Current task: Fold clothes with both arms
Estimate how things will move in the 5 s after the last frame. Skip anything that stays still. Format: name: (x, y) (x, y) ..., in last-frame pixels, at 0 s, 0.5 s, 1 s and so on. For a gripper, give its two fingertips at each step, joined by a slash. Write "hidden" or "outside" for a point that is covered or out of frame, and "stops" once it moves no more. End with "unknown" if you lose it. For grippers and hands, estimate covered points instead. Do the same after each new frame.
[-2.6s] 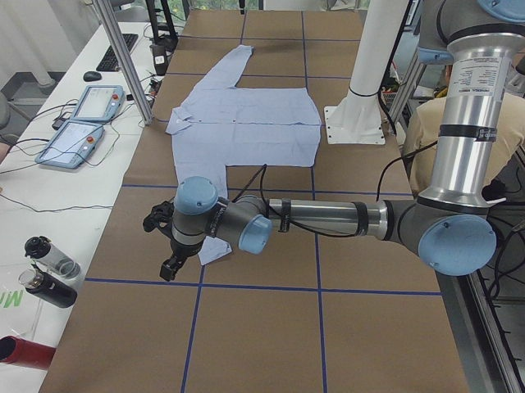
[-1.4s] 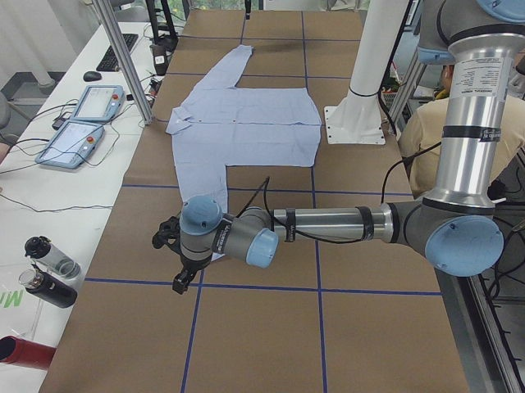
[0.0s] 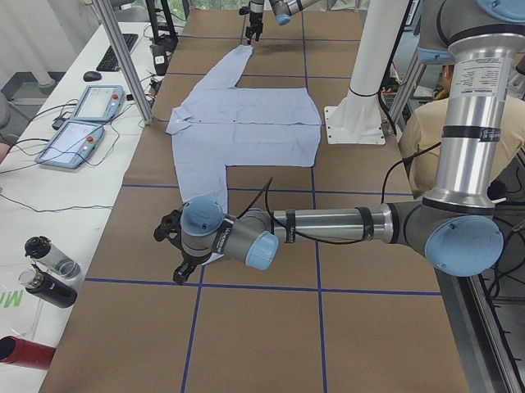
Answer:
robot's left gripper: (185, 277)/(204, 253) (184, 276)/(204, 252) (184, 276)/(204, 252) (184, 275)/(204, 251) (184, 274)/(204, 250) (184, 274)/(204, 250) (183, 272)/(203, 249) (183, 272)/(203, 247) (183, 271)/(202, 247) (177, 245)/(193, 222) (192, 233)/(201, 210)
robot's right gripper: (250, 45)/(257, 42) (248, 48)/(255, 45) (248, 51)/(254, 48) (249, 51)/(252, 50) (246, 50)/(246, 50) (232, 70)/(233, 70) (220, 94)/(220, 94) (216, 111)/(216, 111) (214, 121)/(220, 117) (213, 119)/(222, 113) (218, 95)/(229, 90)

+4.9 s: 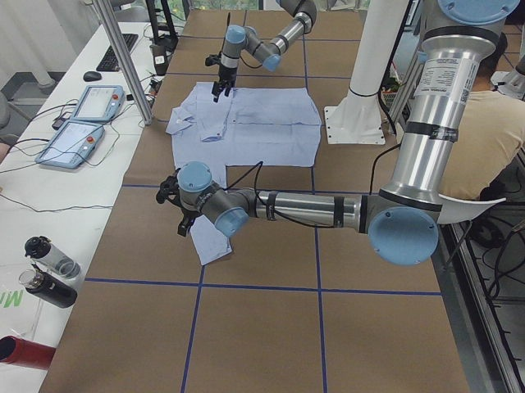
light blue shirt: (234, 142) (234, 142) (234, 142) (234, 142) (234, 142) (236, 138) (238, 133) (239, 129) (241, 128) stops
robot's left gripper: (189, 231)/(200, 209) (204, 247)/(206, 223) (214, 258)/(212, 235) (221, 258)/(219, 241) (222, 252)/(221, 246) (223, 231)/(223, 231) (204, 158)/(204, 158) (216, 106)/(216, 106) (227, 86)/(227, 86) (232, 83)/(231, 82) (235, 85)/(232, 72)
robot's right gripper: (217, 99)/(227, 94) (227, 76)/(237, 73) (228, 71)/(237, 68) (229, 73)/(238, 69) (230, 75)/(239, 71) (229, 74)/(238, 70) (232, 71)/(240, 67) (234, 70)/(241, 65) (235, 69)/(242, 63) stops

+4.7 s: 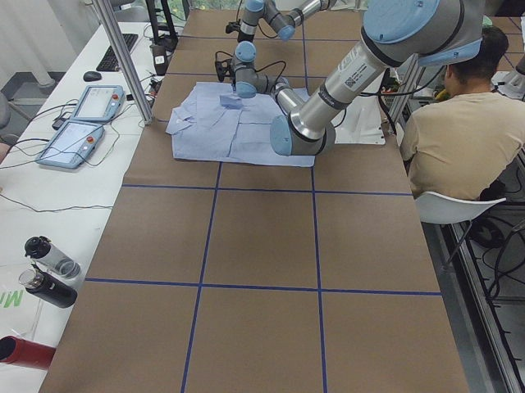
robot's left gripper: (233, 85)/(232, 80) (236, 82)/(232, 66) (241, 81)/(238, 62) (242, 81)/(238, 62) (243, 82)/(239, 62) (243, 86)/(240, 66) (244, 89)/(241, 69) (244, 91)/(240, 71) (245, 96)/(241, 76) (262, 121)/(257, 101) (291, 144)/(284, 127)
robot's right gripper: (235, 67)/(242, 62) (239, 67)/(246, 62) (263, 72)/(272, 68) (287, 78)/(298, 76) (297, 86)/(307, 83) (301, 90)/(310, 86) (302, 90)/(310, 87) (303, 90)/(308, 88) (305, 90)/(306, 90) (305, 89)/(305, 89) (303, 86)/(303, 86)

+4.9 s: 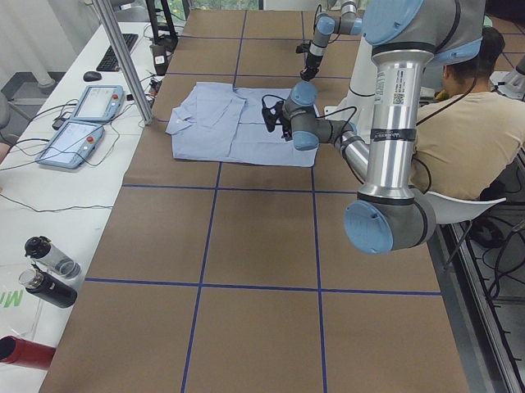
light blue shirt: (244, 125) (244, 125) (244, 125) (244, 125) (244, 125) (244, 123) (244, 120) (232, 121) (222, 123) (216, 124) (214, 124)
robot's left gripper: (287, 141)/(281, 123) (308, 159)/(301, 145) (311, 165)/(305, 153) (315, 165)/(309, 155) (313, 163)/(311, 159) (313, 157)/(313, 157) (316, 137)/(316, 137) (284, 116)/(284, 116) (233, 114)/(233, 114) (203, 118)/(203, 118) (190, 124)/(190, 124)
robot's right gripper: (304, 86)/(304, 86) (301, 83)/(301, 83) (301, 83)/(301, 83) (300, 82)/(300, 82) (300, 82)/(300, 82) (300, 82)/(300, 82) (299, 74)/(299, 74) (283, 60)/(283, 60) (249, 53)/(249, 53) (219, 57)/(219, 57) (203, 64)/(203, 64)

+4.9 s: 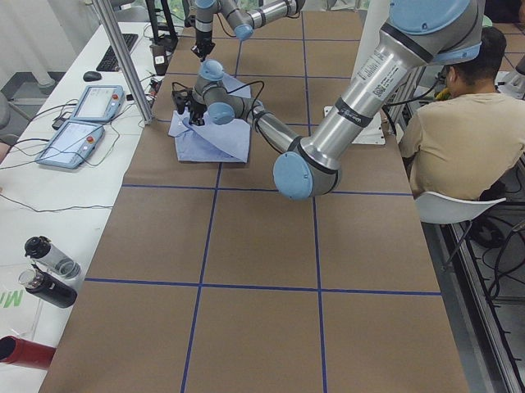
light blue shirt: (214, 124) (214, 124) (214, 124) (214, 124) (214, 124) (214, 124) (214, 124) (215, 123) (220, 121) (238, 116) (260, 111)
robot's left gripper: (191, 123)/(191, 123) (181, 133)/(181, 133) (181, 146)/(179, 140) (181, 143)/(179, 133) (184, 144)/(182, 133) (184, 143)/(182, 133) (184, 143)/(182, 133) (184, 143)/(182, 133) (185, 142)/(182, 132) (189, 138)/(187, 128) (203, 132)/(201, 121)
robot's right gripper: (203, 63)/(203, 63) (204, 73)/(204, 73) (204, 78)/(204, 77) (200, 73)/(209, 69) (229, 82)/(239, 78) (238, 86)/(248, 84) (241, 88)/(250, 86) (248, 85)/(249, 85) (254, 82)/(254, 82) (286, 78)/(286, 78) (327, 81)/(328, 81)

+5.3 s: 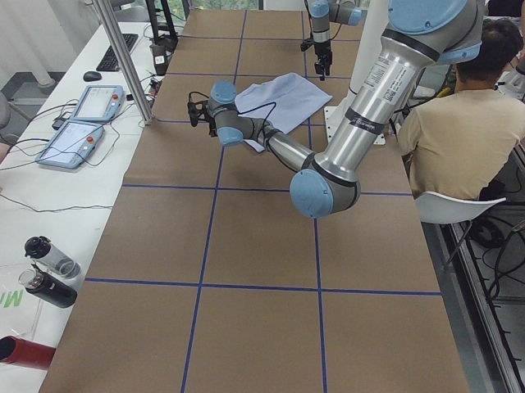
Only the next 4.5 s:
light blue shirt: (276, 107) (276, 107) (276, 107) (276, 107) (276, 107) (274, 108) (271, 110) (269, 111) (257, 117) (244, 124)
robot's left gripper: (211, 133)/(209, 122) (239, 147)/(235, 133) (259, 153)/(254, 140) (263, 154)/(259, 143) (265, 153)/(261, 144) (264, 152)/(261, 143) (261, 152)/(259, 146) (243, 148)/(243, 147) (204, 145)/(204, 145) (179, 137)/(179, 137)
robot's right gripper: (324, 81)/(328, 77) (285, 73)/(296, 69) (262, 72)/(273, 69) (259, 71)/(271, 69) (259, 71)/(271, 69) (259, 72)/(271, 69) (260, 72)/(271, 69) (261, 75)/(273, 72) (262, 77)/(274, 73) (268, 83)/(278, 79)

